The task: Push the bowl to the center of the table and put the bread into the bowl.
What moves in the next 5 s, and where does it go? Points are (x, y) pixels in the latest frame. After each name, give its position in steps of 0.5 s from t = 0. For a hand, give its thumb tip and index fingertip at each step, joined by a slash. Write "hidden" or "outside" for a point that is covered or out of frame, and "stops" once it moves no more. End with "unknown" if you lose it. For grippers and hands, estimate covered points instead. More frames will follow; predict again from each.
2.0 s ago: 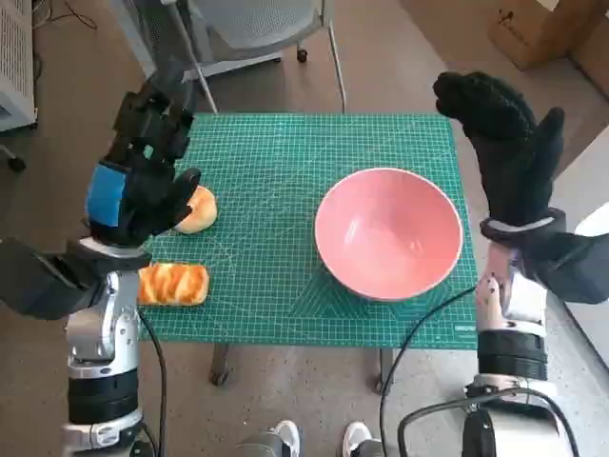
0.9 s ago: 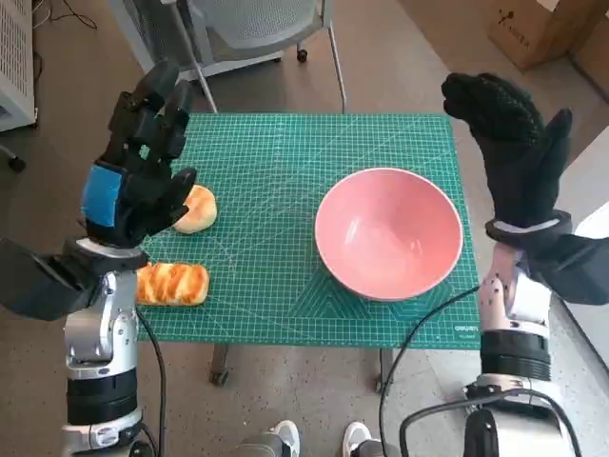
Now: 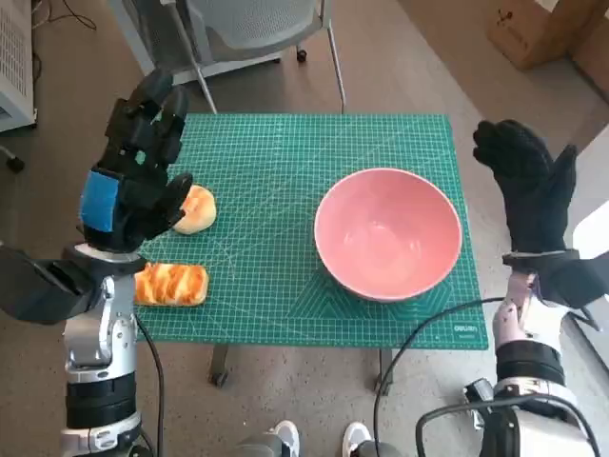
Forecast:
pink bowl: (388, 234) (388, 234) (386, 235) (373, 239) (349, 245) (324, 249) (303, 251) (298, 251) stops
hand on the left: (187, 177)/(165, 72) (186, 179)/(163, 75) (182, 184)/(159, 82) (173, 190)/(148, 89) (161, 197)/(133, 95) (148, 202)/(117, 101) (147, 211)/(114, 111) (138, 217)/(100, 119) (128, 221)/(87, 117) (156, 256)/(123, 141) (162, 295)/(152, 182)
hand on the right: (571, 149)/(482, 128) (543, 173)/(473, 161) (511, 185)/(451, 181) (485, 185)/(428, 184) (454, 170)/(396, 172) (424, 155)/(367, 161) (401, 143)/(343, 151) (394, 135)/(335, 146) (437, 108)/(369, 111) (478, 92)/(390, 82) (488, 89)/(391, 75)

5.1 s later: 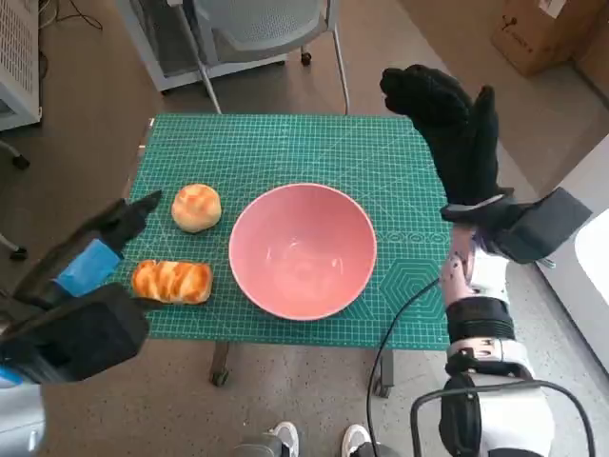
long ridged bread: (168, 284) (168, 284) (168, 284) (168, 284) hidden (171, 272) (164, 265) (172, 222) (213, 191) (258, 211) (292, 235)
hand on the left: (162, 305)/(158, 194) (167, 306)/(169, 207) (172, 306)/(180, 219) (178, 304)/(184, 229) (179, 301)/(188, 240) (180, 296)/(191, 246) (177, 288)/(192, 239) (178, 254)/(197, 193) (213, 224)/(242, 164) (260, 243)/(286, 186) (296, 258)/(320, 200)
hand on the right: (487, 89)/(389, 75) (490, 89)/(391, 75) (492, 88)/(392, 75) (496, 88)/(396, 75) (500, 90)/(400, 76) (503, 90)/(401, 76) (505, 89)/(403, 74) (508, 91)/(406, 75) (507, 91)/(405, 76) (514, 99)/(413, 83) (520, 106)/(420, 89)

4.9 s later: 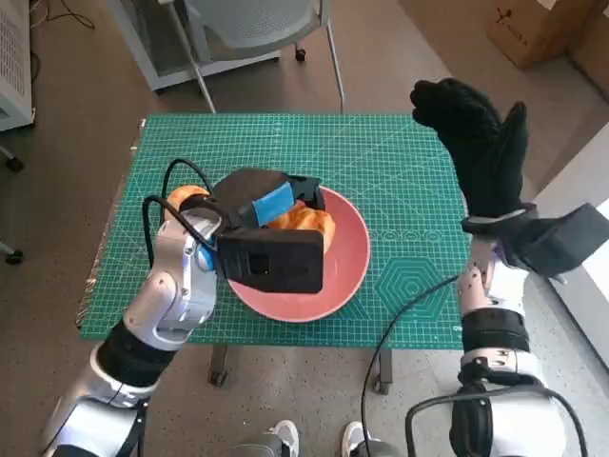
long ridged bread: (293, 228) (288, 267) (285, 256) (291, 254) (291, 253) stops
hand on the left: (297, 258)/(321, 204) (290, 257)/(316, 186) (257, 246)/(289, 153) (186, 216)/(204, 125) (164, 213)/(171, 128) (177, 224)/(182, 149) (184, 229)/(191, 164) (187, 232)/(196, 175) (190, 232)/(202, 182) (193, 235)/(209, 186) (195, 241)/(213, 195)
hand on the right: (520, 106)/(420, 89) (522, 109)/(422, 90) (520, 110)/(421, 90) (517, 111)/(419, 92) (516, 110)/(418, 92) (515, 109)/(417, 93) (517, 109)/(419, 92) (522, 109)/(423, 91) (527, 110)/(427, 92) (532, 111)/(431, 92) (534, 112)/(433, 92)

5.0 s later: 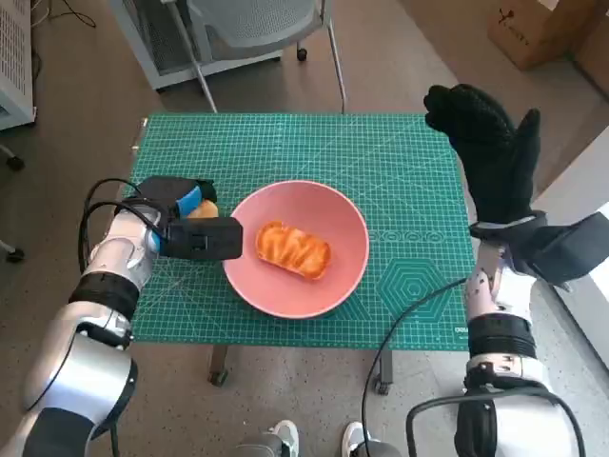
round bread bun: (196, 217) (189, 203) (201, 189) (227, 174) (280, 202) (296, 224) (302, 229) (316, 225) stops
hand on the left: (195, 241)/(213, 195) (189, 228)/(204, 182) (198, 213)/(217, 166) (217, 197)/(245, 149) (265, 222)/(299, 175) (280, 243)/(315, 200) (283, 254)/(322, 196) (284, 254)/(315, 177) (280, 237)/(290, 146) (255, 197)/(236, 90) (225, 176)/(199, 57)
hand on the right: (534, 112)/(433, 92) (533, 112)/(432, 93) (531, 112)/(431, 93) (529, 111)/(428, 93) (518, 115)/(421, 98) (519, 118)/(421, 101) (519, 121)/(422, 102) (517, 120)/(421, 102) (514, 119)/(418, 101) (520, 113)/(418, 93) (529, 105)/(419, 81)

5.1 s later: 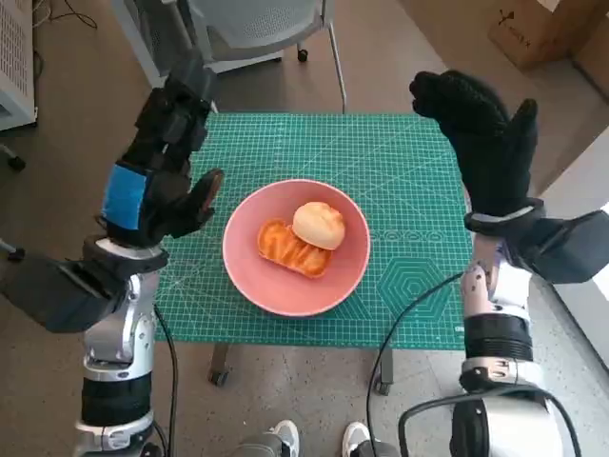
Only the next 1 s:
hand on the left: (219, 173)/(193, 52) (204, 167)/(172, 45) (205, 165)/(173, 42)

